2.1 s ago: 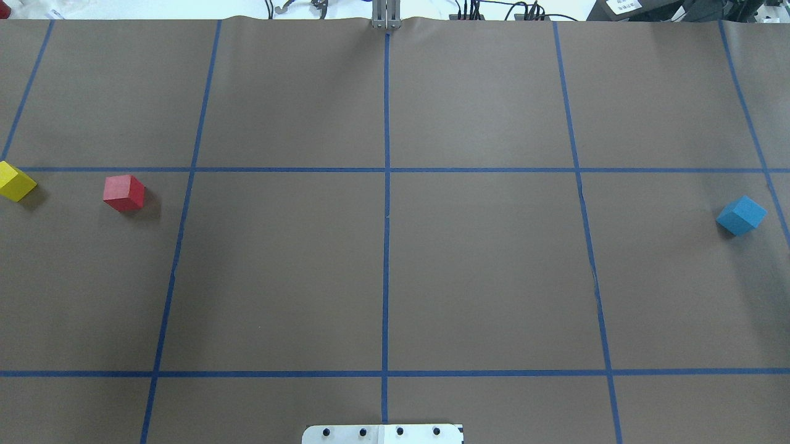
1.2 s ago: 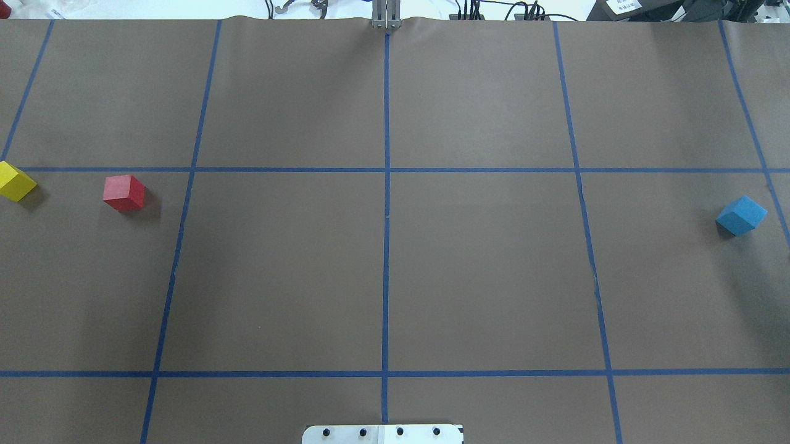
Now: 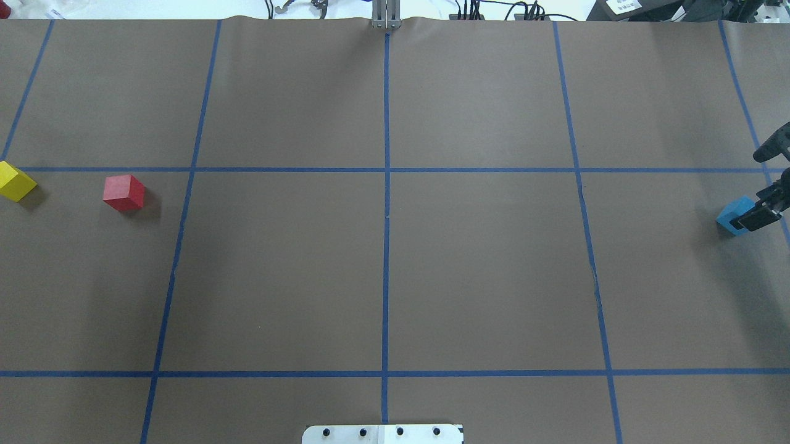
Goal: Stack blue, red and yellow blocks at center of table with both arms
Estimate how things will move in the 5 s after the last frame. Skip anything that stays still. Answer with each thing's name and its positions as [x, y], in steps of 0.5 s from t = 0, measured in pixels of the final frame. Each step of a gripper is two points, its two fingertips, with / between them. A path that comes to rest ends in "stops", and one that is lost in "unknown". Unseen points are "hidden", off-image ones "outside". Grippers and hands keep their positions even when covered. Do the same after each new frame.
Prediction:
blue block: [741, 216] [737, 214] [717, 199] [633, 177] [522, 190] [414, 211] [385, 221] stops
robot's left gripper: outside outside outside outside outside outside outside outside outside outside [48, 182]/[95, 182]
robot's right gripper: [728, 228]/[751, 203] [726, 232]/[738, 218] [704, 214]/[718, 201] [625, 185]/[645, 178] [477, 193]/[502, 192] [382, 216]/[407, 217] [369, 230]/[395, 230] [360, 225]/[403, 224] [394, 157]/[441, 157] [542, 94]/[587, 87] [704, 88]/[742, 72]

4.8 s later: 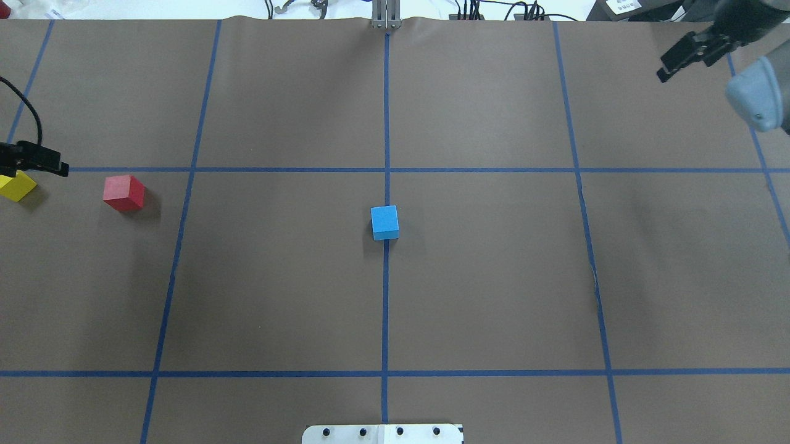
red block: [125, 192] [125, 192] [125, 192] [130, 191] [157, 172] [230, 148] [333, 173] [363, 192] [381, 206] [382, 209] [385, 211]
robot's left gripper: [17, 171]/[64, 171] [86, 188]/[131, 189] [104, 192]/[148, 193] [124, 205]/[152, 206] [150, 188]/[176, 189] [224, 162]/[251, 165] [319, 185]/[347, 190] [365, 208]/[393, 215] [367, 217]/[395, 224] [370, 223]/[397, 228] [372, 224]/[399, 229]
robot's right gripper: [654, 84]/[695, 69] [778, 108]/outside outside outside outside outside outside stops

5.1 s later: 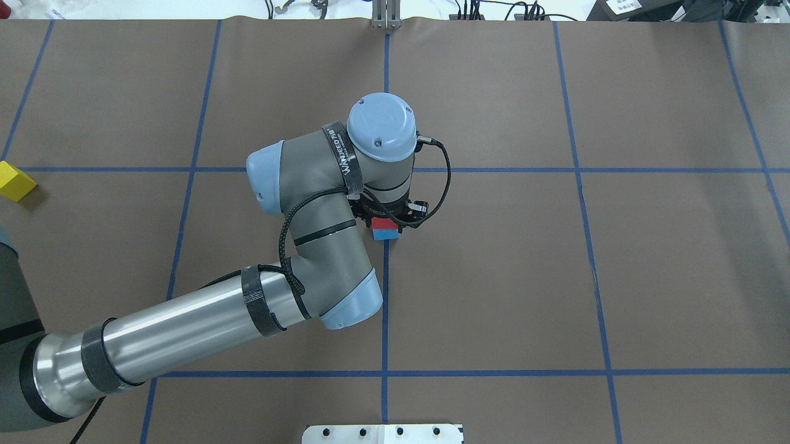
robot's left gripper: [372, 224]/[400, 229] [373, 223]/[400, 229] [368, 222]/[403, 228] [340, 193]/[388, 200] [199, 146]/[245, 159] [24, 121]/[62, 142] outside/[11, 167] outside outside/[4, 190] outside/[20, 195] [3, 176]/[28, 198]

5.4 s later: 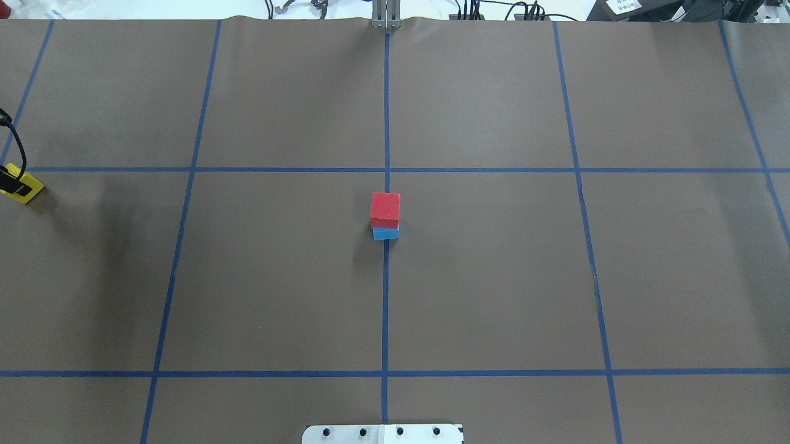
yellow block: [20, 184] [51, 146] [163, 146] [280, 163] [372, 190] [387, 199] stops
robot's left gripper: [14, 179]/[30, 194] [46, 144]/[64, 155] [152, 143]/[176, 146] [272, 164]/[299, 164] [365, 194]/[394, 194] [378, 203]/[407, 204] [371, 206]/[401, 207] [372, 205]/[401, 206] [371, 205]/[401, 206] [370, 202]/[403, 204] [327, 169]/[380, 173]

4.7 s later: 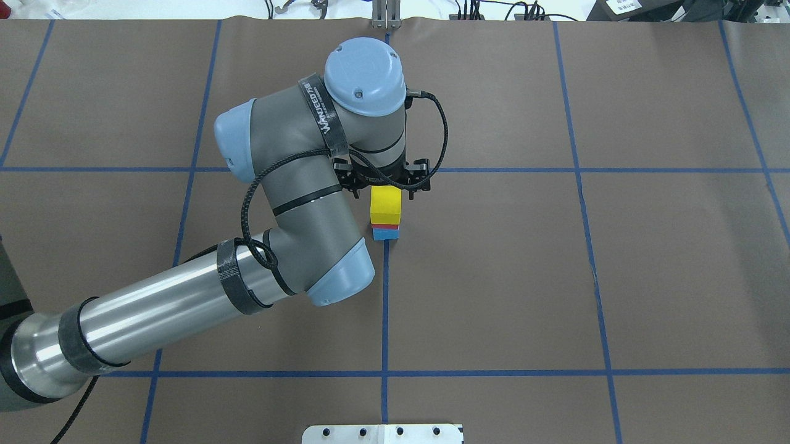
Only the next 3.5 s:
robot's left gripper: [363, 195]/[407, 196] [272, 153]/[325, 163] [38, 105]/[87, 128] outside outside outside outside outside

